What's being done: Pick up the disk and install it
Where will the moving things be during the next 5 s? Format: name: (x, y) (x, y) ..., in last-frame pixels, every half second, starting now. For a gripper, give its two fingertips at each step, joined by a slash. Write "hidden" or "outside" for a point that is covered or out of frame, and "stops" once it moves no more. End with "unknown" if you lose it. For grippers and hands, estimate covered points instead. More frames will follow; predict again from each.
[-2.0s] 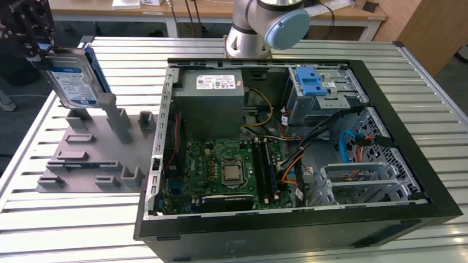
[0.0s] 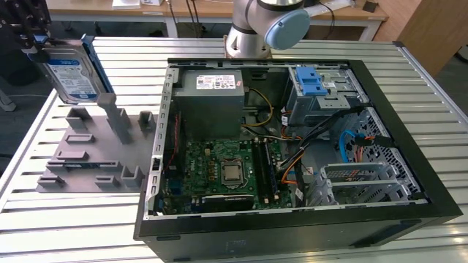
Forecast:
hard disk in blue caddy: (72, 71) (70, 68) (69, 66) (68, 64) (67, 62) (66, 61) (66, 60) (65, 59) (64, 58) (63, 56) (62, 54)
gripper: (50, 55)/(43, 64) (48, 51)/(41, 60) (46, 49)/(39, 58) (45, 47)/(38, 55) (44, 45)/(37, 54) (44, 45)/(36, 54) (43, 44)/(35, 52) (42, 43)/(35, 51) (41, 41)/(34, 49) (40, 39)/(32, 47) (38, 36)/(31, 45)

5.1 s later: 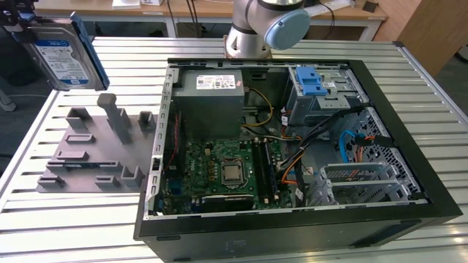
hard disk in blue caddy: (62, 54) (61, 51) (59, 49) (58, 46) (56, 43) (55, 41) (54, 39) (52, 37) (51, 35) (50, 32) (48, 29)
gripper: (38, 36)/(30, 44) (36, 33)/(29, 42) (34, 30)/(26, 38) (33, 27)/(24, 35) (31, 24)/(23, 33) (30, 22)/(21, 30) (28, 19)/(20, 27) (27, 16)/(18, 24) (25, 14)/(16, 22) (23, 10)/(14, 18) (21, 7)/(12, 15)

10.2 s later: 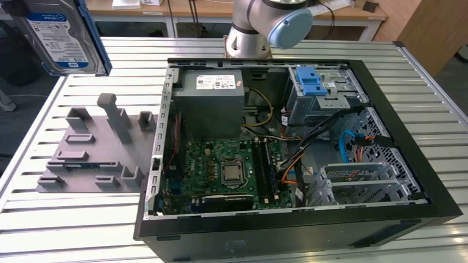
hard disk in blue caddy: (59, 34) (60, 32) (60, 30) (61, 30) (61, 31) (61, 33) (63, 35) (66, 37) (72, 39) (77, 40) (80, 41)
gripper: (31, 9)/(22, 18) (32, 9)/(23, 17) (30, 3)/(21, 11) (31, 3)/(21, 11) (31, 5)/(21, 13) (30, 7)/(20, 16) (31, 9)/(21, 18) (36, 10)/(26, 19) (42, 11)/(33, 20) (48, 12)/(39, 22) (53, 14)/(44, 23)

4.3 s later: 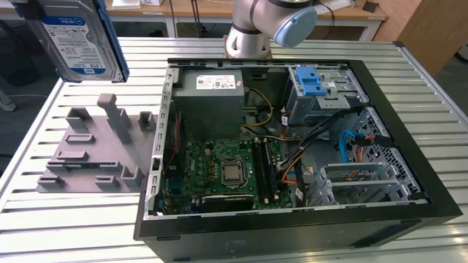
hard disk in blue caddy: (75, 39) (79, 41) (83, 42) (84, 44) (86, 47) (88, 50) (95, 51) (102, 52) (109, 54) (116, 55) (122, 56)
gripper: (46, 12)/(37, 21) (52, 13)/(43, 22) (54, 15)/(45, 24) (54, 17)/(45, 27) (54, 20)/(44, 30) (57, 22)/(48, 32) (64, 23)/(55, 34) (72, 24)/(63, 35) (79, 25)/(71, 36) (86, 27)/(78, 37) (92, 28)/(85, 38)

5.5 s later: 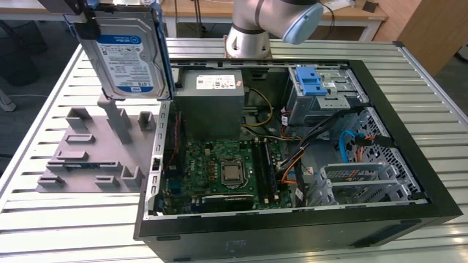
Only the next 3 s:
hard disk in blue caddy: (128, 57) (135, 58) (141, 60) (148, 60) (156, 61) (164, 62) (173, 63)
gripper: (98, 29)/(91, 40) (104, 30)/(98, 41) (111, 31)/(104, 42) (118, 32)/(112, 44) (126, 33)/(121, 45) (135, 34)/(130, 46) (145, 35)/(140, 46)

